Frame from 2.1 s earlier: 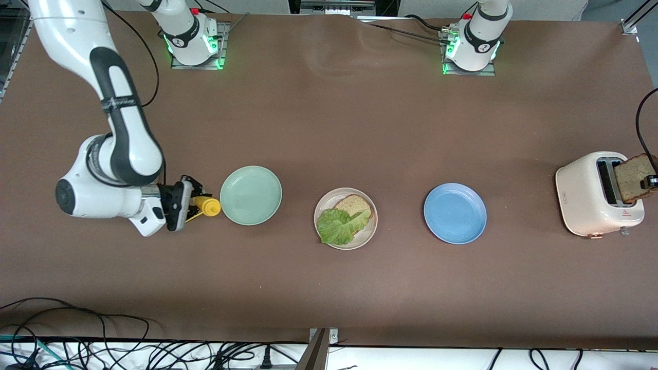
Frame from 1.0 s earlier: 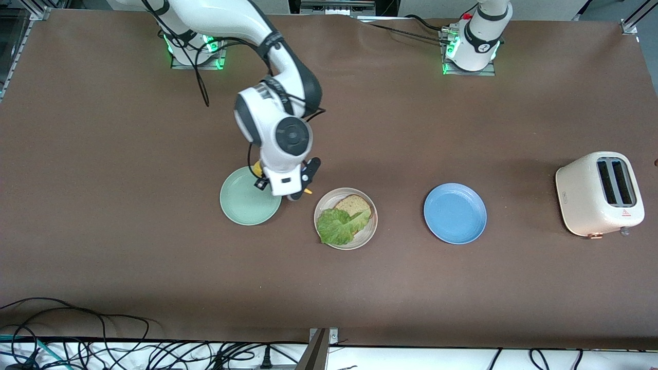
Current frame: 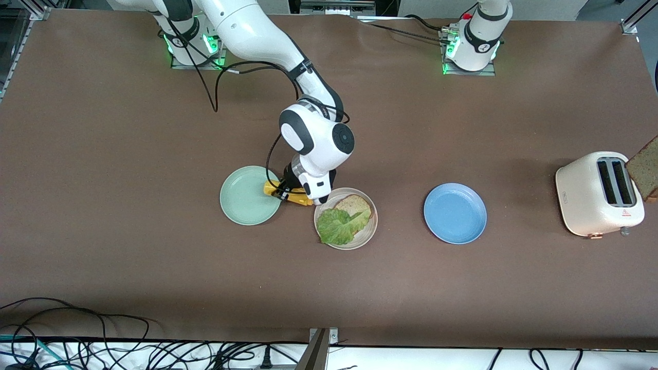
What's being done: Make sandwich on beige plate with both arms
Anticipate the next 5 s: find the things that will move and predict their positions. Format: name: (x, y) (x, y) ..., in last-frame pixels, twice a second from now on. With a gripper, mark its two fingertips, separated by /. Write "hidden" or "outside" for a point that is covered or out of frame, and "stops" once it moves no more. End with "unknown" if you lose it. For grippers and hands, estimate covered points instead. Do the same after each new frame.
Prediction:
yellow mustard bottle: (287, 194) (286, 196) (284, 198) (270, 200) (262, 202) (215, 205) (175, 207) (168, 205) (173, 199) (180, 196) (181, 196)
slice of brown bread: (648, 170) (645, 169) (640, 168) (611, 167) (548, 163) (472, 183) (403, 202) (372, 216) (349, 223) (340, 221) (340, 220)
robot's left gripper: outside outside outside (625, 169)/(629, 169) (555, 165)/(558, 166) (475, 173)/(478, 173) (404, 206)/(406, 205) (379, 222)/(381, 220) (356, 228)/(358, 227) (345, 224)/(348, 223) (343, 221)/(345, 220)
robot's right gripper: (273, 196)/(277, 188) (273, 199)/(276, 191) (271, 201)/(274, 193) (264, 205)/(267, 196) (238, 204)/(240, 194) (196, 210)/(197, 199) (172, 213)/(171, 202) (173, 210)/(171, 200) (182, 204)/(180, 194) (191, 201)/(189, 191) (194, 201)/(192, 191)

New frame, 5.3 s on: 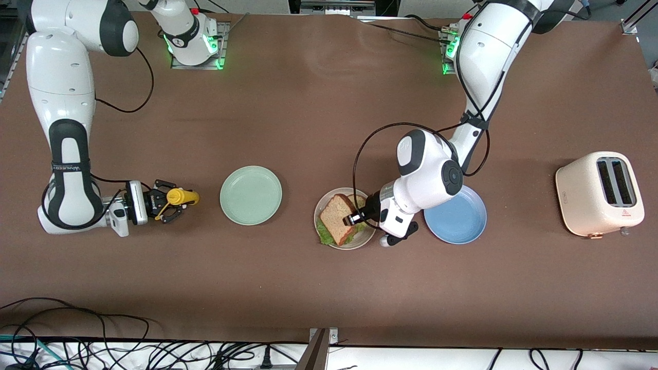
robot's left gripper: (344, 222)/(347, 220) (347, 227)/(362, 220) (359, 226)/(382, 218) (371, 226)/(395, 220) (400, 218)/(428, 213) (454, 207)/(490, 204) (513, 199)/(553, 199) (534, 196)/(577, 196) (553, 195)/(596, 195) stops
robot's right gripper: (193, 201)/(191, 191) (192, 203)/(189, 190) (186, 211)/(181, 184) (175, 214)/(171, 187) (172, 215)/(168, 188) (161, 219)/(157, 192) (153, 223)/(149, 195) (144, 222)/(140, 194) (132, 222)/(129, 192) (121, 221)/(120, 189) (112, 220)/(112, 188)

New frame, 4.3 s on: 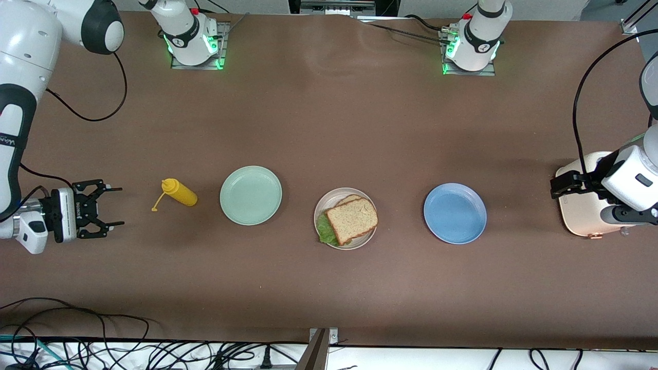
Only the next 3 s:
robot's right gripper: (123, 221)/(121, 190) (117, 220)/(116, 189) (91, 214)/(97, 180) (57, 185)/(79, 152) (47, 134)/(84, 112) (65, 146)/(106, 134) (70, 146)/(110, 137)

